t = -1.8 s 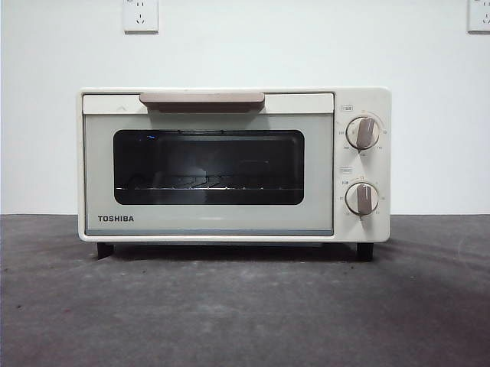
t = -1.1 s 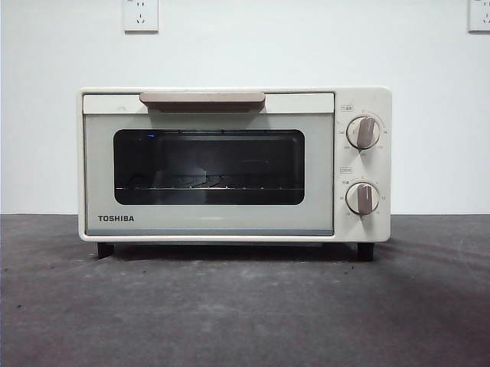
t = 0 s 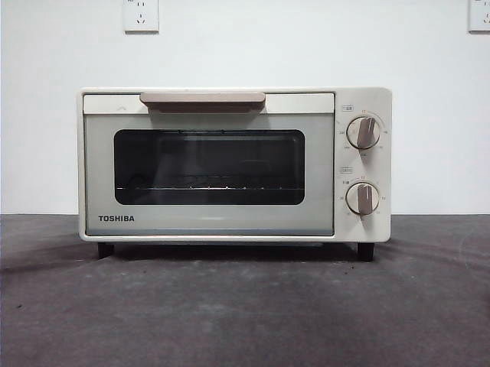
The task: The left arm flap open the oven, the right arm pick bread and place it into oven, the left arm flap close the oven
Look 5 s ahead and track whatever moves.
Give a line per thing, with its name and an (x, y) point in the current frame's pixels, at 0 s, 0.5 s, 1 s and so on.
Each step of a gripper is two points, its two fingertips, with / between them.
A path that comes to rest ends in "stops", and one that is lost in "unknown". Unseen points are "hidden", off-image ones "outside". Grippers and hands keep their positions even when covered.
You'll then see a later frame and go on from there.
left gripper: outside outside outside outside outside outside outside outside outside (147, 17)/(153, 11) (176, 53)/(183, 47)

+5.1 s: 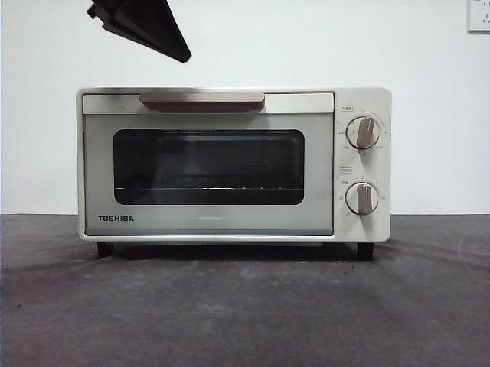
oven door with glass window: (209, 164) (209, 164) (209, 164) (207, 164) (205, 164) (202, 167) (195, 182) (190, 207) (191, 265) stops
golden bread: hidden hidden hidden hidden hidden hidden hidden hidden hidden (364, 27) (304, 84)
left gripper: (184, 62)/(191, 57) (185, 93)/(193, 90) (188, 94)/(196, 91) (188, 95)/(196, 92) (182, 98)/(190, 94) (172, 109)/(180, 104) (151, 154)/(161, 149) (137, 223)/(148, 214) (133, 220)/(143, 213) outside outside
right gripper: outside outside outside outside outside outside outside outside outside (330, 15)/(379, 26) (277, 73)/(316, 81)

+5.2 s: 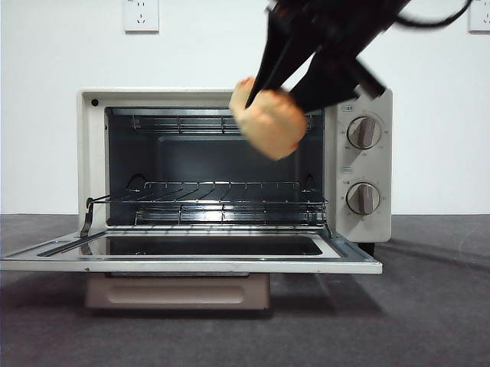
oven door with glass window: (191, 265) (191, 265) (191, 265) (191, 265) (191, 265) (191, 265) (192, 264) (192, 262) (192, 202) (206, 168) (209, 164)
golden bread: (268, 119) (258, 142) (254, 156) (248, 173) (247, 177) (247, 177) (247, 177) (247, 177) (247, 166) (249, 170) (249, 171)
left gripper: outside outside outside outside outside outside outside outside (47, 215)/(51, 209) (79, 125)/(82, 121) (97, 63)/(100, 59)
right gripper: (246, 108)/(279, 114) (242, 130)/(270, 139) (242, 144)/(268, 152) (217, 144)/(275, 165) (258, 38)/(322, 89) outside outside outside outside outside outside

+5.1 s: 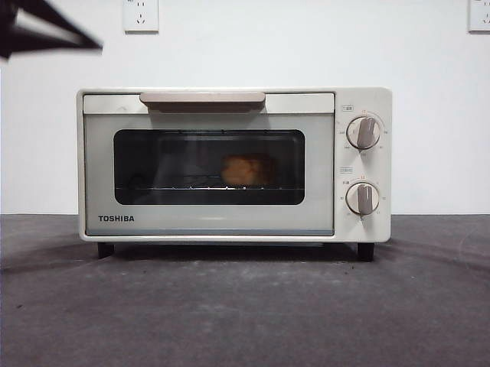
left gripper: (100, 51)/(103, 47) outside outside (30, 2)/(32, 0) outside outside outside outside outside outside outside

